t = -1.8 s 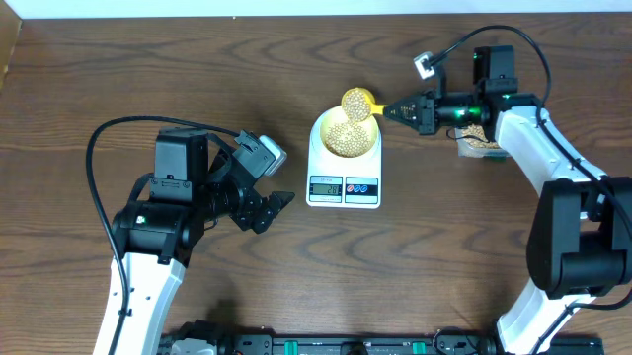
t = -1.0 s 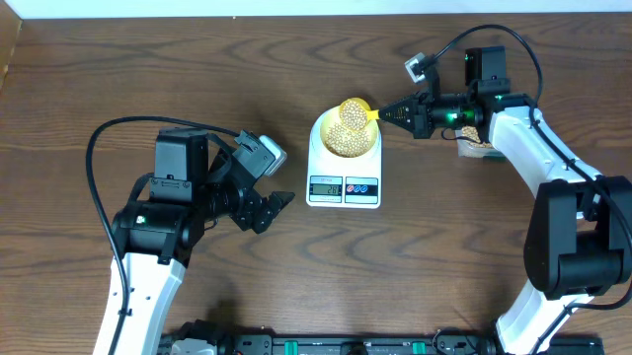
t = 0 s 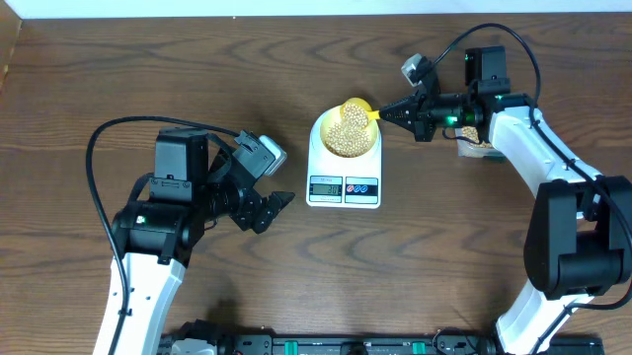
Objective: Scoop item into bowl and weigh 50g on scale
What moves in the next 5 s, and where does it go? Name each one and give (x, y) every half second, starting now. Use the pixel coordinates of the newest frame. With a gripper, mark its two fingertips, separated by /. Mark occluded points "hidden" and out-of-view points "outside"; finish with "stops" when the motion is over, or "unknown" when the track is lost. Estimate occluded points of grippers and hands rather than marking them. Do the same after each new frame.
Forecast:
robot's right gripper: (382, 113)/(382, 113) (382, 113)/(382, 113) (382, 113)/(382, 113) (383, 112)/(383, 112) (383, 113)/(383, 113) (377, 115)/(377, 115) (373, 118)/(373, 118) stops

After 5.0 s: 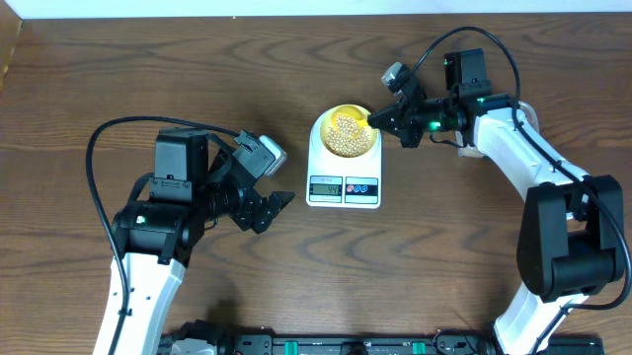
robot's right gripper: (370, 121)/(370, 121) (370, 121)/(370, 121) (371, 120)/(371, 120) (370, 120)/(370, 120) (371, 119)/(371, 119) (371, 118)/(371, 118) (376, 115)/(376, 115) (376, 115)/(376, 115) (376, 110)/(376, 110) stops

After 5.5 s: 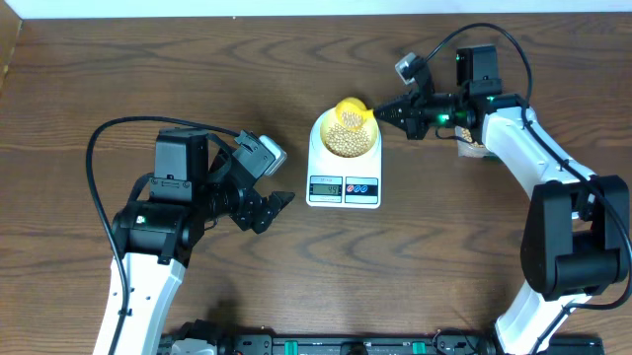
yellow scoop: (354, 113) (354, 108) (353, 111) (352, 111) (352, 111) (352, 110) (350, 110) (350, 111) (352, 109) (352, 103) (353, 96)

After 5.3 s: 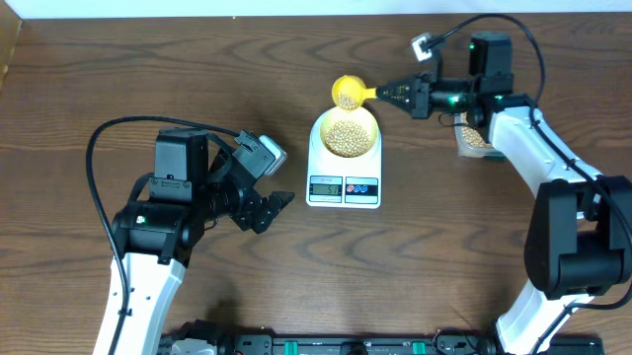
yellow scoop: (354, 93) (362, 83) (409, 70) (466, 56) (496, 100) (517, 112) hidden hidden (436, 55) (403, 76) (370, 98)
robot's right gripper: (380, 91)/(380, 91) (389, 82)/(389, 82) (428, 62)/(428, 62) (488, 62)/(488, 62) (515, 101)/(515, 101) (531, 113)/(531, 113) (528, 116)/(528, 116) (525, 102)/(525, 102) (444, 63)/(444, 63) (378, 82)/(378, 82) (361, 108)/(361, 108)

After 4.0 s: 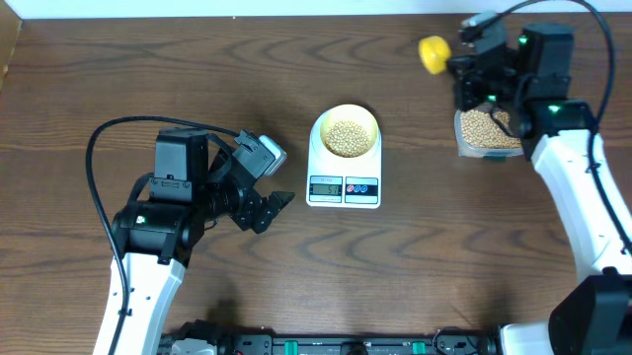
yellow scoop: (436, 55) (403, 76) (370, 98) (351, 111) (351, 114) (350, 120) (350, 123) stops
robot's right gripper: (444, 63)/(444, 63) (378, 82)/(378, 82) (361, 108)/(361, 108) (364, 113)/(364, 113) (363, 118)/(363, 118) (362, 121)/(362, 121) (361, 130)/(361, 130) (360, 133)/(360, 133) (359, 136)/(359, 136) (364, 127)/(364, 127) (364, 126)/(364, 126)

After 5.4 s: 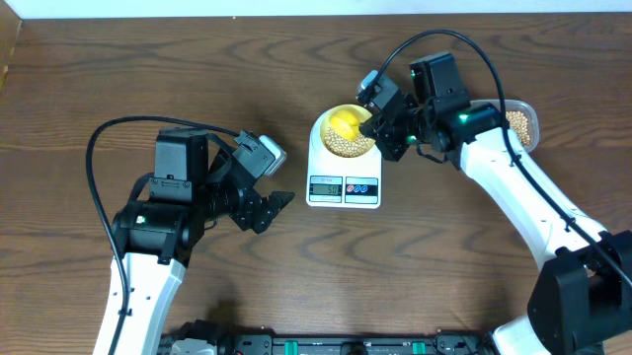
yellow scoop: (347, 124) (352, 119) (352, 117) (353, 120) (354, 124) (355, 127) (346, 137) (341, 139) (348, 128) (348, 123) (348, 110)
robot's right gripper: (363, 129)/(363, 129) (369, 123)/(369, 123) (369, 123)/(369, 123) (368, 126)/(368, 126) (370, 128)/(370, 128) (370, 133)/(370, 133) (362, 141)/(362, 141) (358, 142)/(358, 142) (366, 130)/(366, 130) (366, 126)/(366, 126) (366, 115)/(366, 115)

